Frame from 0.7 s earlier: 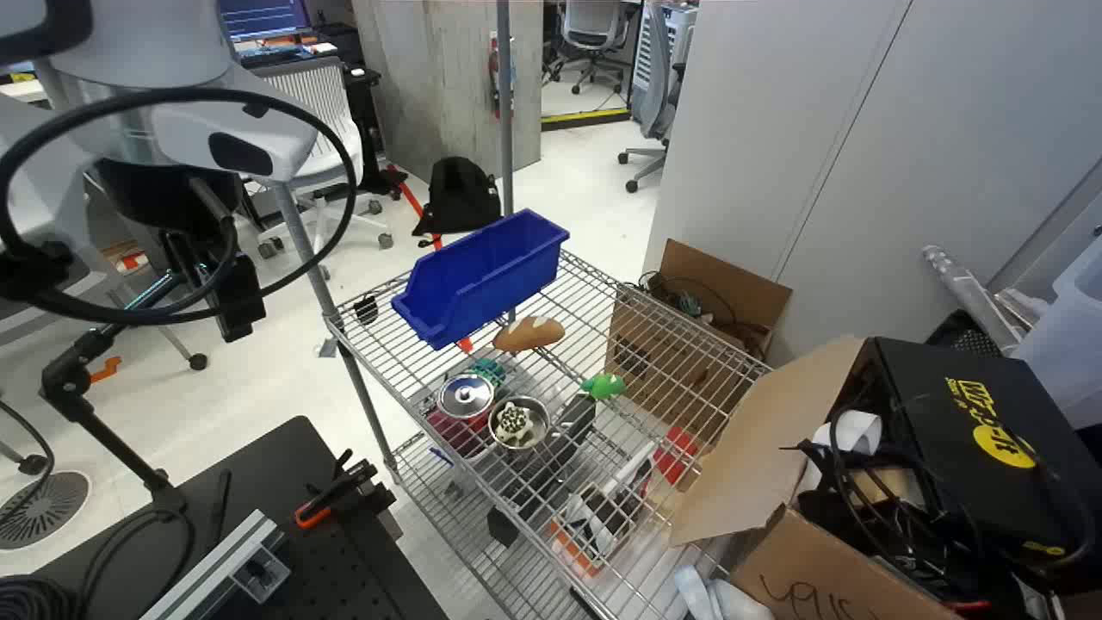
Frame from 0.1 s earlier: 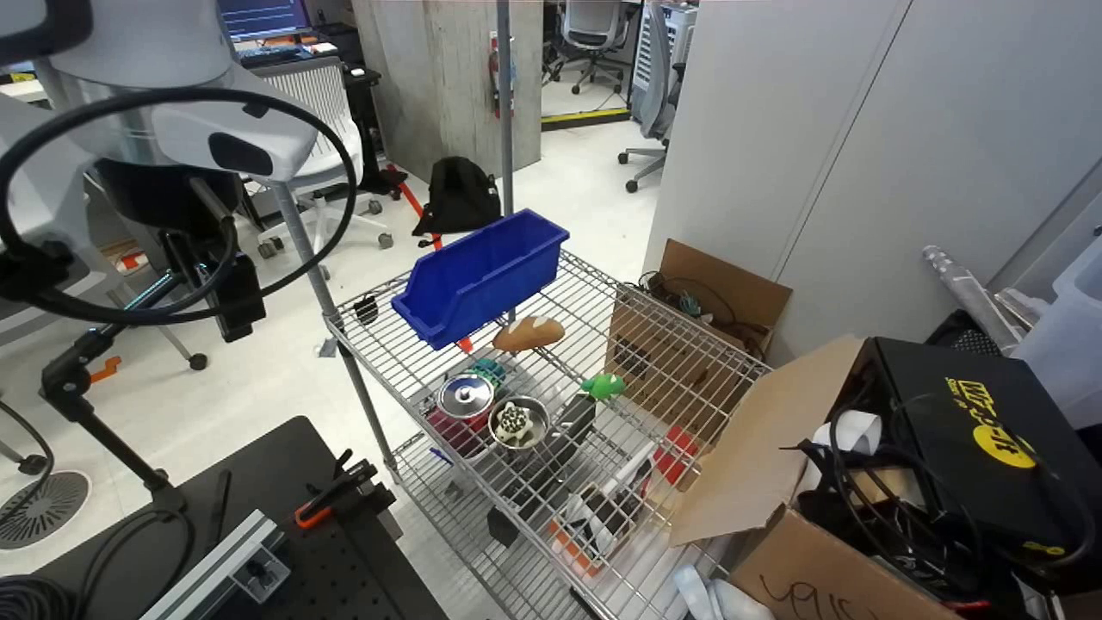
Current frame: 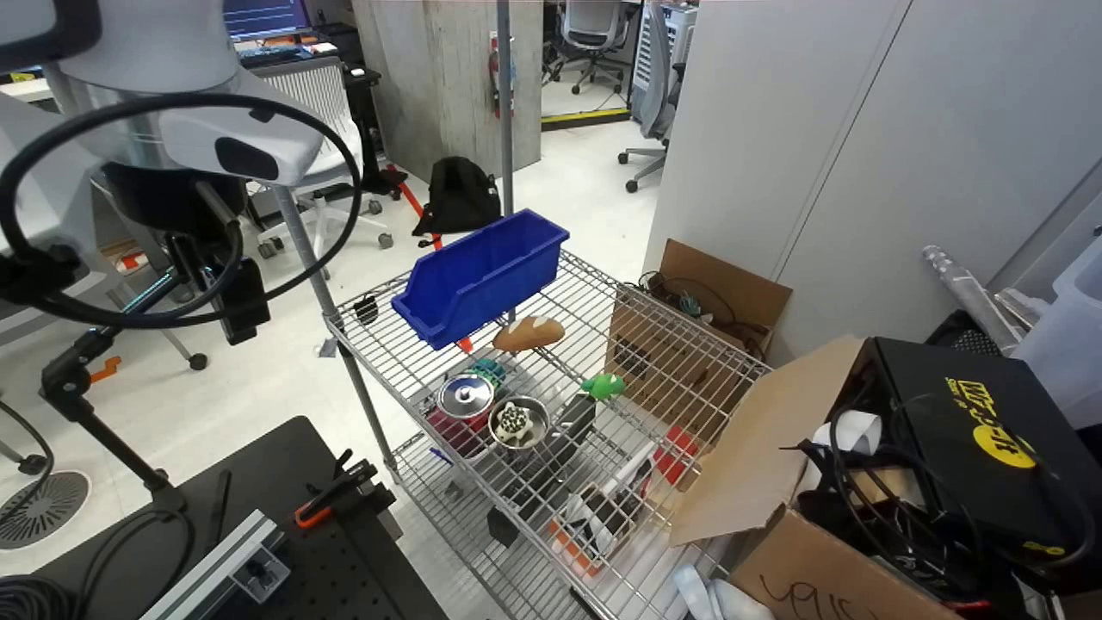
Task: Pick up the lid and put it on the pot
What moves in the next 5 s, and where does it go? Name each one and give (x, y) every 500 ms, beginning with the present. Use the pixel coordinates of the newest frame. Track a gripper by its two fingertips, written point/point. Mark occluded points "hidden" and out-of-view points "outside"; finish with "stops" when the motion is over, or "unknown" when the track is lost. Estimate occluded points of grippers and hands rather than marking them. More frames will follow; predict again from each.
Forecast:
silver metal lid: (465, 396) (465, 396) (465, 396) (465, 396) (465, 396) (465, 396) (465, 396) (465, 390) (474, 358) (501, 383) (511, 409)
gripper: (244, 337)/(197, 275) (367, 335)/(329, 281) (435, 344)/(403, 302) (462, 376)/(433, 341) (471, 391)/(444, 359) (477, 398)/(451, 367) (473, 396)/(460, 381) (470, 387)/(465, 381) (477, 350)/(471, 343) (509, 381)/(504, 372) (524, 424)/(520, 415)

